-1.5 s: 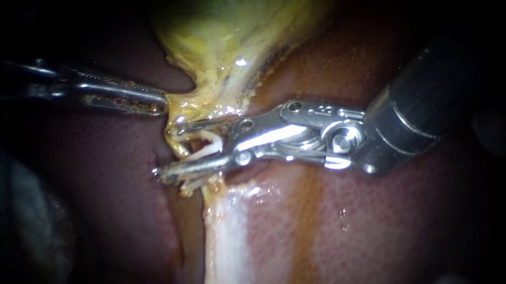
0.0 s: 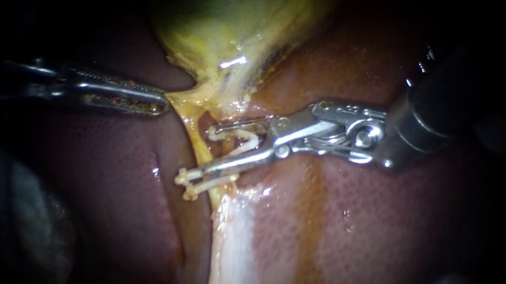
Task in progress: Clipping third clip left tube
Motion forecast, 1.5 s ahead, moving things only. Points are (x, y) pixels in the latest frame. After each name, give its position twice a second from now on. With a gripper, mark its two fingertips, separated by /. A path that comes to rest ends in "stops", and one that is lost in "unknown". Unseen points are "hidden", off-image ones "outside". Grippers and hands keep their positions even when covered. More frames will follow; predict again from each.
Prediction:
white surgical clip: (224, 151) (200, 147) (188, 137) (185, 129)
yellowish tube with clips: (206, 163) (204, 161) (202, 157) (200, 151)
right gripper: (210, 129)/(176, 179) (172, 130)/(167, 169) (159, 120)/(150, 158) (155, 113)/(145, 148)

